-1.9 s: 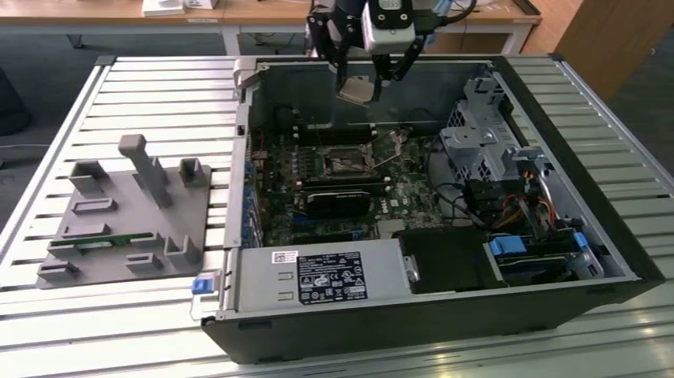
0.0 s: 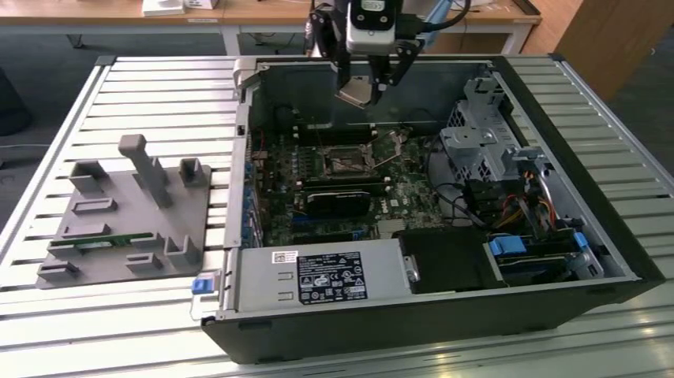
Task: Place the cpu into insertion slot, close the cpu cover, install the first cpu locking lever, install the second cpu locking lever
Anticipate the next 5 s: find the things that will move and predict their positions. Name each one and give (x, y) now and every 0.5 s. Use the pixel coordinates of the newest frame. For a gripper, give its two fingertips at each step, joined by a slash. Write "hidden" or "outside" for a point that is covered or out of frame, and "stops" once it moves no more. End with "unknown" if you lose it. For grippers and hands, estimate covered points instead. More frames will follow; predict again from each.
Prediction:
gripper: (374, 108)/(345, 96) (374, 109)/(346, 96) (374, 110)/(347, 96) (373, 111)/(348, 96) (373, 113)/(350, 97) (373, 114)/(351, 97) (372, 116)/(353, 98) (372, 118)/(354, 99) (371, 120)/(356, 101) (370, 123)/(356, 103) (369, 127)/(357, 107)

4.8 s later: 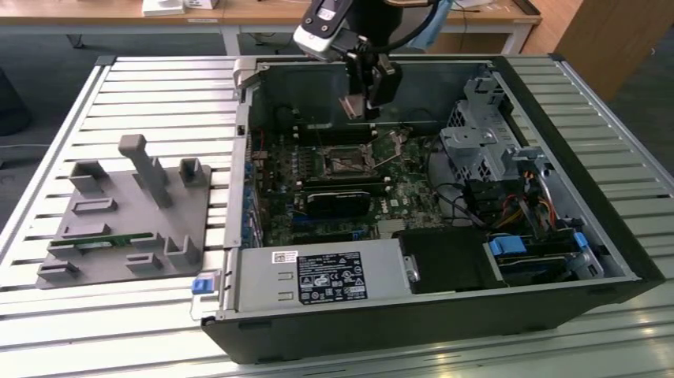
square silver CPU: (358, 104) (359, 108) (359, 111) (360, 114) (360, 116) (360, 119) (360, 121) stops
gripper: (370, 126)/(357, 106) (368, 130)/(358, 109) (367, 134)/(359, 113) (369, 136)/(361, 115) (369, 138)/(361, 117) (368, 141)/(362, 120) (367, 143)/(362, 122) stops

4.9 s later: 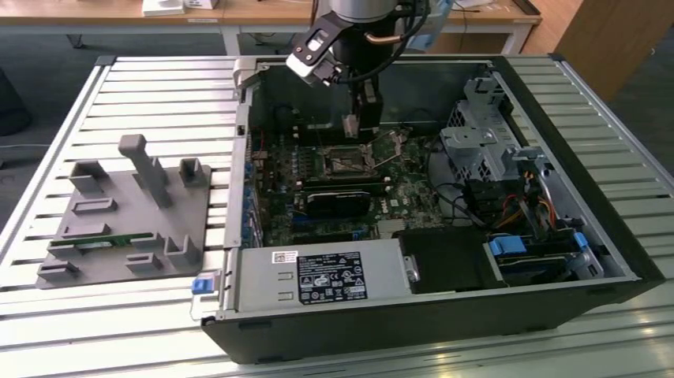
square silver CPU: (358, 125) (357, 126) (357, 128) (357, 129) (357, 131) (356, 133) (356, 134) stops
gripper: (364, 146)/(359, 126) (363, 147)/(358, 127) (363, 149)/(358, 129) (362, 150)/(357, 131) (362, 152)/(357, 132) (362, 154)/(357, 134) (362, 155)/(357, 136) stops

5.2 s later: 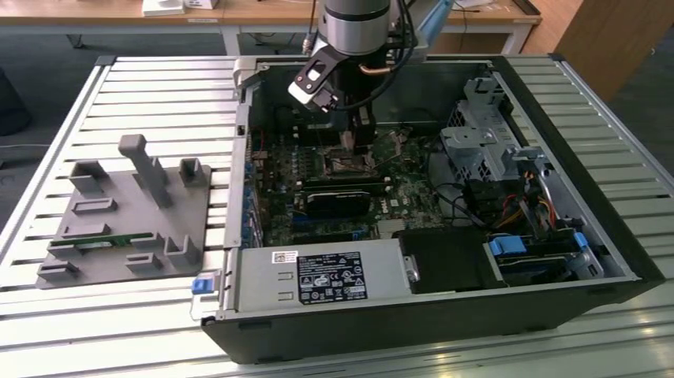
square silver CPU: (354, 140) (354, 142) (354, 143) (354, 145) (353, 146) (353, 148) (353, 150) stops
gripper: (360, 161)/(355, 142) (360, 162)/(355, 143) (359, 164)/(355, 145) (359, 165)/(355, 146) (359, 166)/(354, 147) (358, 169)/(354, 149) (358, 170)/(353, 151) (356, 171)/(351, 152) stops

